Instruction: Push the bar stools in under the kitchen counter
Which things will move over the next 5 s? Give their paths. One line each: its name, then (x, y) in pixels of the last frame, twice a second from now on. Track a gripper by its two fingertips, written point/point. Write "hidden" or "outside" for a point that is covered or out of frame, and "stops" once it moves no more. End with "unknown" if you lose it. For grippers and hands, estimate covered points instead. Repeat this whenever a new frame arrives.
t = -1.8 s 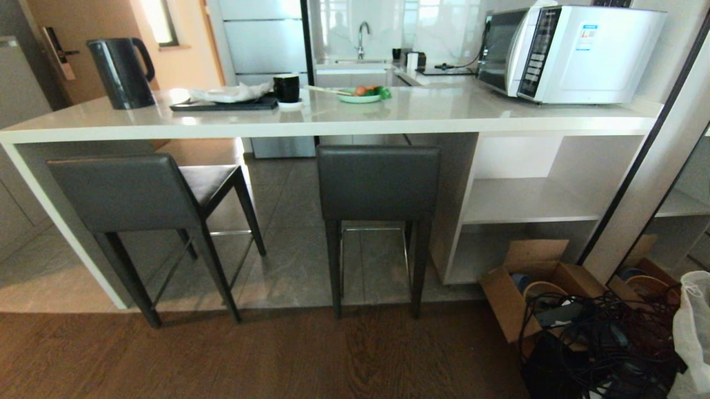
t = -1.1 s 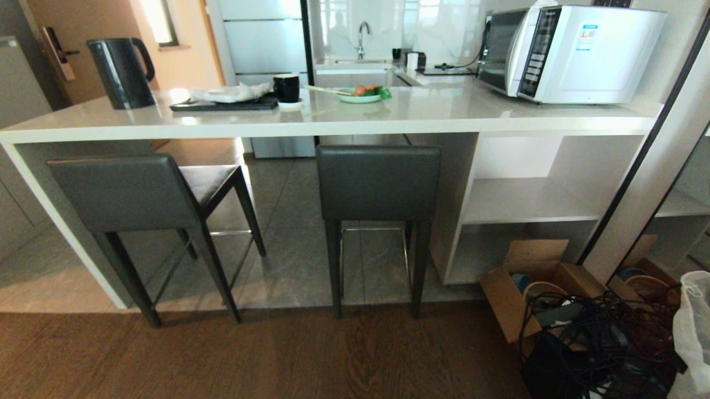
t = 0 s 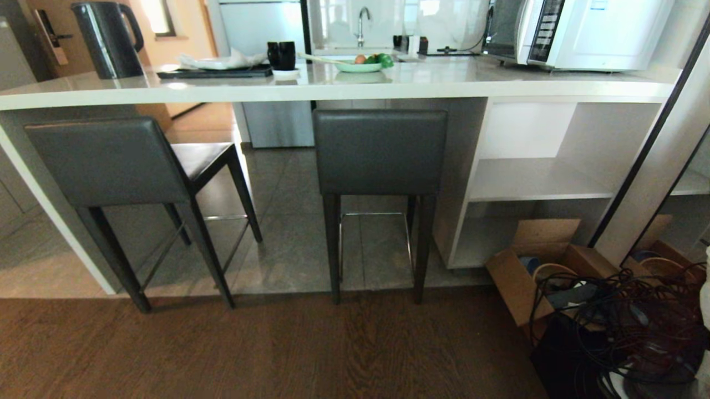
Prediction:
dark grey leather bar stool: (379, 194) (384, 209) (389, 223) (395, 239) (406, 262) (418, 285) (425, 299) stops

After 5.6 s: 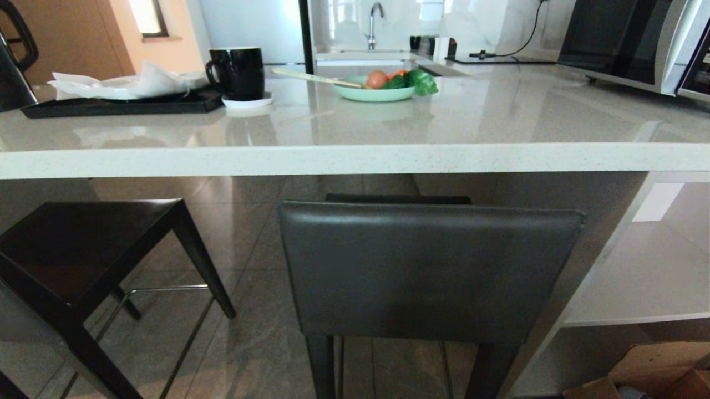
robot's left gripper: outside (73, 303)/(111, 367) (60, 267)/(116, 291) outside/(65, 258) (43, 279)/(98, 287) (98, 314)/(134, 350) (154, 279)/(180, 314) (221, 263)/(241, 295) (247, 242)/(266, 271) (260, 251)/(272, 287) (281, 244)/(291, 284)
robot's right gripper: outside (702, 349)/outside (692, 295)/outside outside outside (696, 303)/outside (667, 303)/(662, 270) (616, 305)/(595, 266) (572, 296)/(553, 256) (547, 282)/(532, 248) (526, 280)/(510, 245)

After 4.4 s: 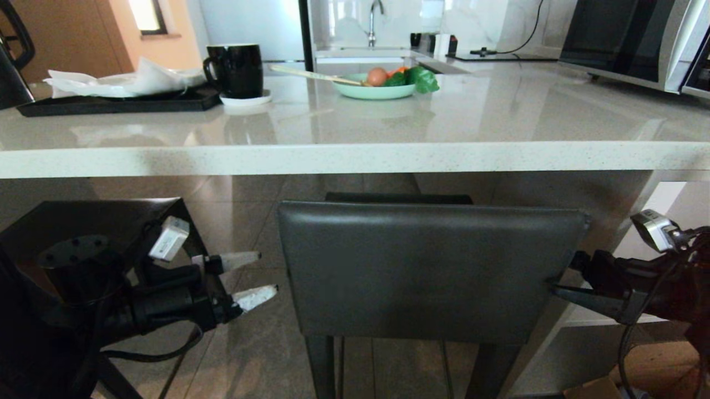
robot's left gripper: (258, 247)/(273, 280) (276, 245)/(285, 285) (298, 242)/(312, 281) (309, 243)/(323, 284) (313, 246)/(327, 287) (317, 251)/(331, 292) (322, 253)/(339, 296) (322, 252)/(339, 296) (322, 254)/(339, 298) (321, 254)/(338, 298) (302, 252)/(319, 291)
robot's right gripper: (551, 283)/(535, 248) (531, 278)/(516, 243) (512, 283)/(496, 247) (509, 286)/(493, 247) (512, 291)/(493, 249) (510, 293)/(491, 250) (509, 293)/(490, 249) (509, 293)/(490, 249) (510, 297)/(491, 252) (512, 301)/(492, 255) (520, 292)/(502, 249)

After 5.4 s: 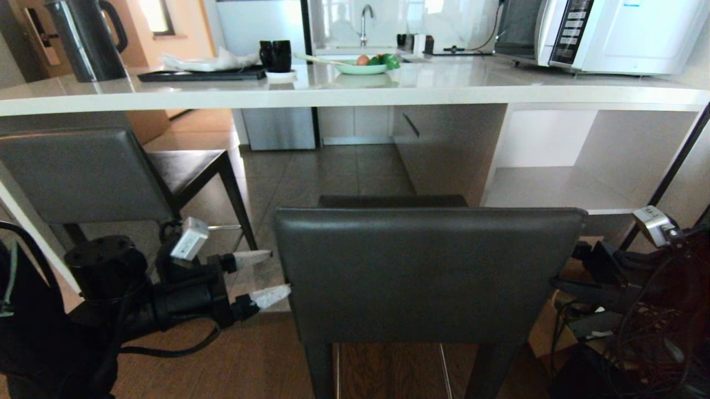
robot's left gripper: (271, 247)/(289, 281) (223, 216)/(248, 244) (122, 188)/(182, 185) outside/(92, 165) outside outside outside outside outside stops
robot's right gripper: (551, 275)/(539, 238) (594, 277)/(590, 235) (667, 160)/outside outside outside outside outside outside outside outside outside

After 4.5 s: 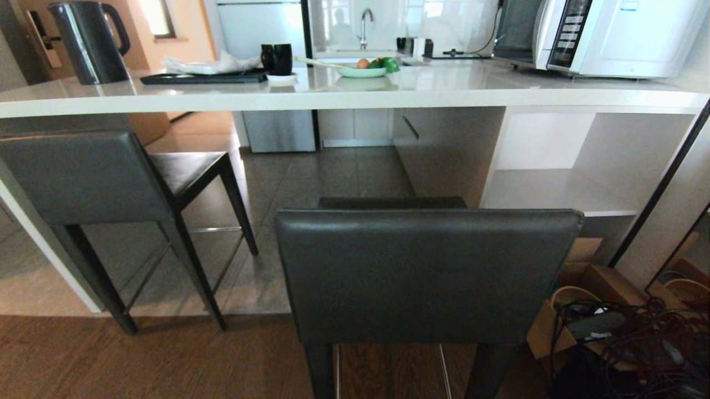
dark grey leather bar stool: (422, 304) (422, 304) (422, 304) (422, 304) (422, 304) (422, 304) (418, 297) (420, 289) (444, 289) (498, 289) (540, 288)

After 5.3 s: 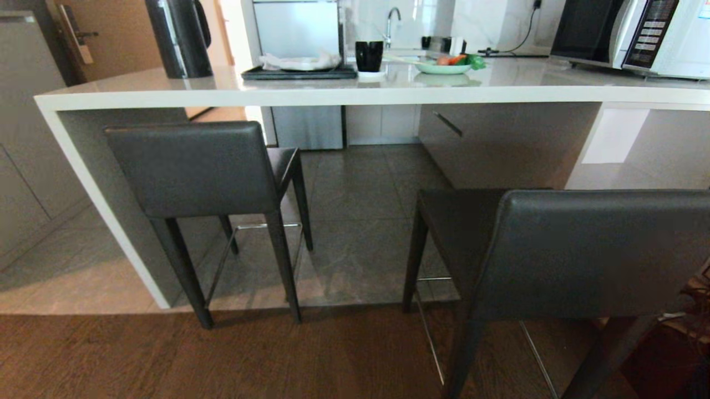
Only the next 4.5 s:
dark grey leather bar stool: (560, 287) (592, 285) (617, 284) (637, 283) (652, 282) (666, 288) (680, 307) (686, 326) (693, 348) (698, 360)

